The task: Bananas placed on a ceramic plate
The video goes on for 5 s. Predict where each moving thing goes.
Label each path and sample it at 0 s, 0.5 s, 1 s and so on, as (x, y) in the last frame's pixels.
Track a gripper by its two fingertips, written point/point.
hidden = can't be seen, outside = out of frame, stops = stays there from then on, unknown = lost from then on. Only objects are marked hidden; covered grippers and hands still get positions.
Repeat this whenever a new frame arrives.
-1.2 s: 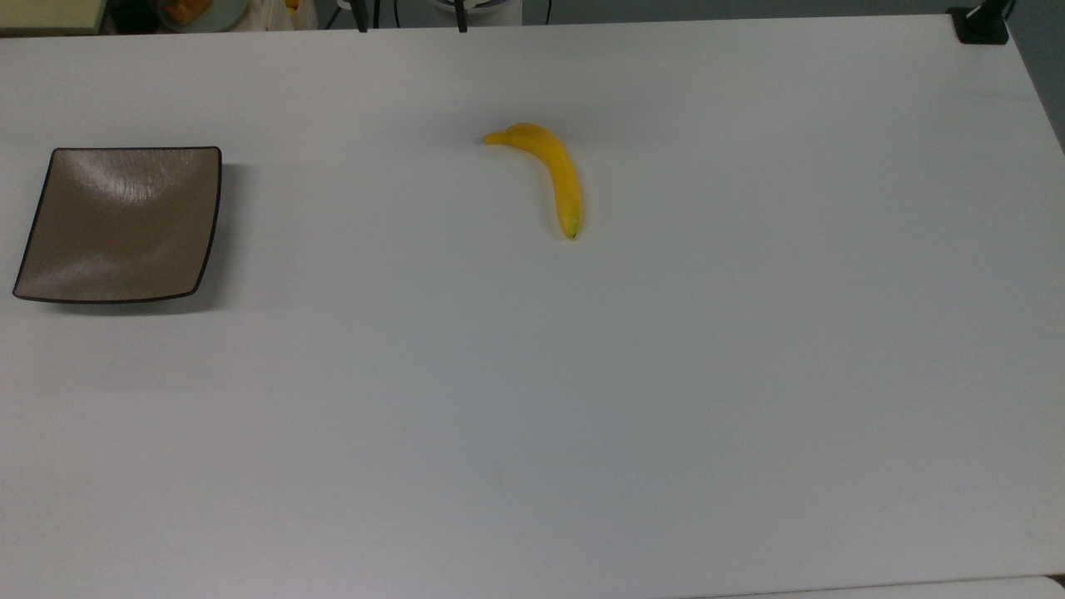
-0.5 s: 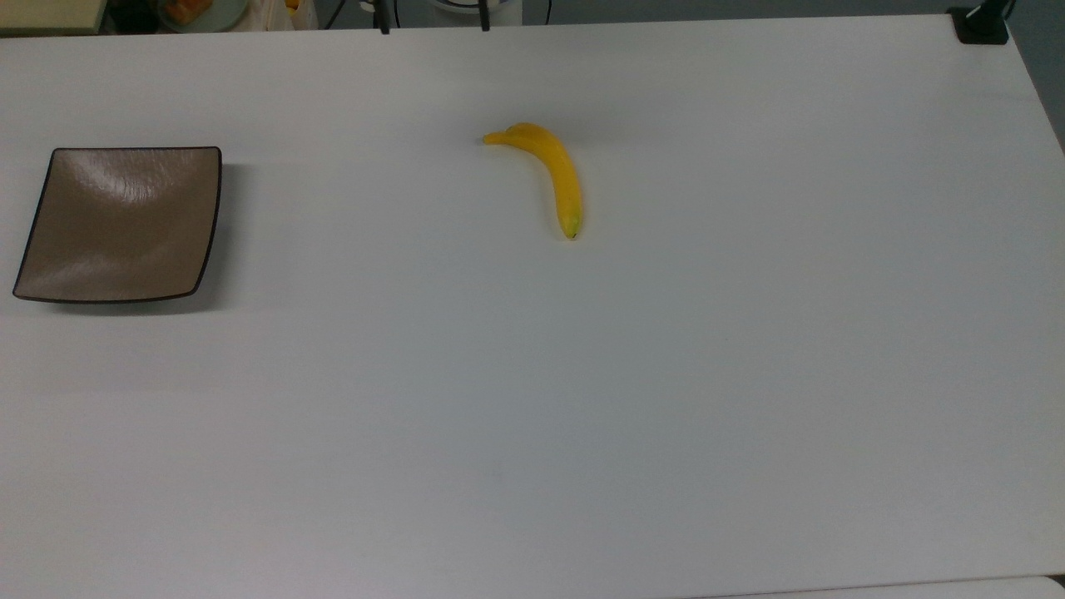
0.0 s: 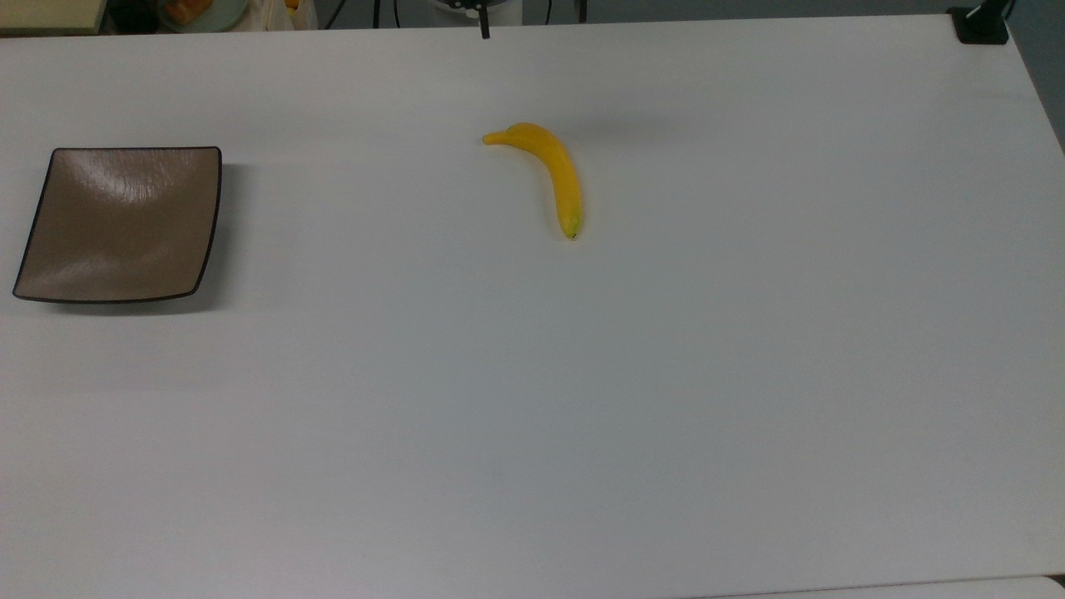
yellow banana: (551, 166) (551, 166) (551, 166) (551, 166) (551, 166) (552, 164) (535, 119) (442, 14) (320, 5) (172, 97) (121, 160)
black two-finger gripper: (486, 38)/(582, 23) (500, 86)/(585, 71) (513, 147)/(591, 136) (529, 181)/(597, 173) (542, 195)/(595, 189) (554, 192)/(584, 189) (536, 149)/(569, 145) (440, 45)/(481, 39) (320, 35)/(363, 30) (172, 124)/(215, 126) (120, 184)/(161, 189)

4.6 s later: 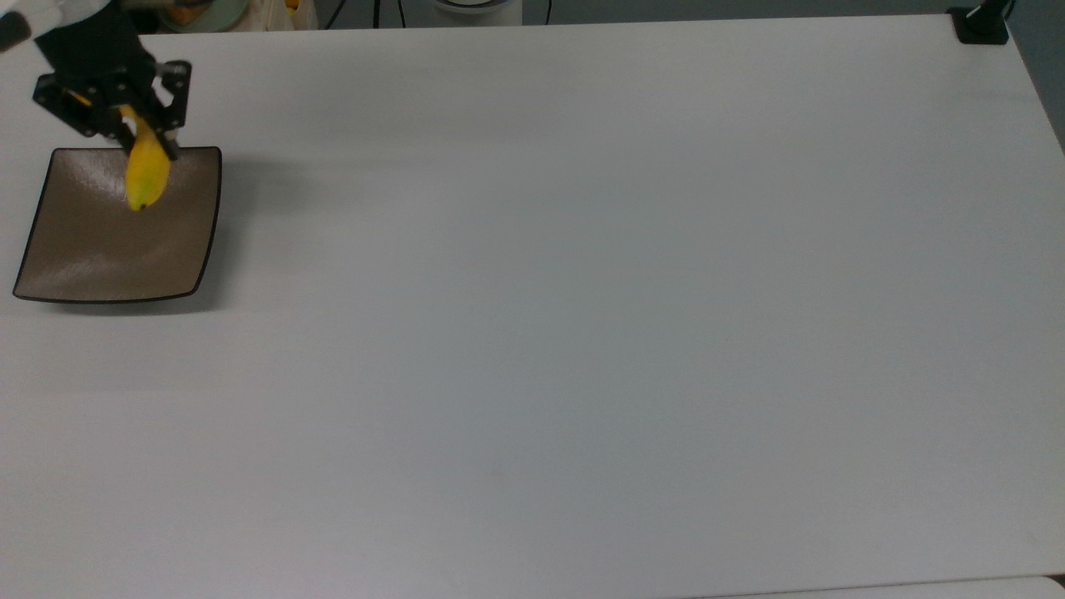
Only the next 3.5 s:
yellow banana: (131, 128) (117, 173) (112, 208) (125, 218) stops
black two-finger gripper: (131, 153)/(175, 158) (115, 196)/(155, 202) (108, 230)/(146, 236) (92, 233)/(155, 235) (90, 145)/(182, 146) (108, 63)/(206, 68) outside outside

